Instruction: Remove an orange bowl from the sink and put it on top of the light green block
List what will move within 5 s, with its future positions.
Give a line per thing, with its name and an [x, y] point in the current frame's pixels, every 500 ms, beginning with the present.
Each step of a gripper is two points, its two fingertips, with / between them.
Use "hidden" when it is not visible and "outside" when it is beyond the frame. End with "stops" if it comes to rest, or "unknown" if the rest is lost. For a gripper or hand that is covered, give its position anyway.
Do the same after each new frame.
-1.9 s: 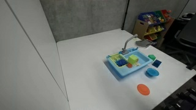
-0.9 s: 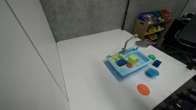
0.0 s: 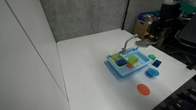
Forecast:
gripper: [166, 38]/[153, 42] [159, 35]/[147, 37] [156, 41]/[144, 43] [155, 42]/[144, 44] [153, 41]/[142, 43] [148, 44]/[137, 45] [145, 50]/[136, 50] [145, 54]/[136, 54] [143, 57]/[135, 57] [141, 58]/[132, 58] [140, 60]/[131, 60]

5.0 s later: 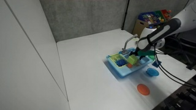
small orange bowl: hidden hidden hidden hidden [136, 45] [142, 45] [142, 48] [139, 52] [136, 55] [135, 55] [134, 55]
gripper: [140, 60]/[131, 60] [138, 60]/[132, 60] [136, 57]/[131, 57] [134, 49]/[129, 49] [138, 44]/[132, 45] [146, 44]/[139, 45] [144, 48]/[138, 49] [141, 51]/[135, 53] [139, 54]/[133, 55] [138, 53]/[131, 55] [139, 50]/[130, 51]

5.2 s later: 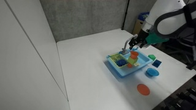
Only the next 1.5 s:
gripper: [140, 48]/[131, 49] [149, 43]/[138, 44] [162, 33]/[150, 35] [176, 24]/[165, 27]

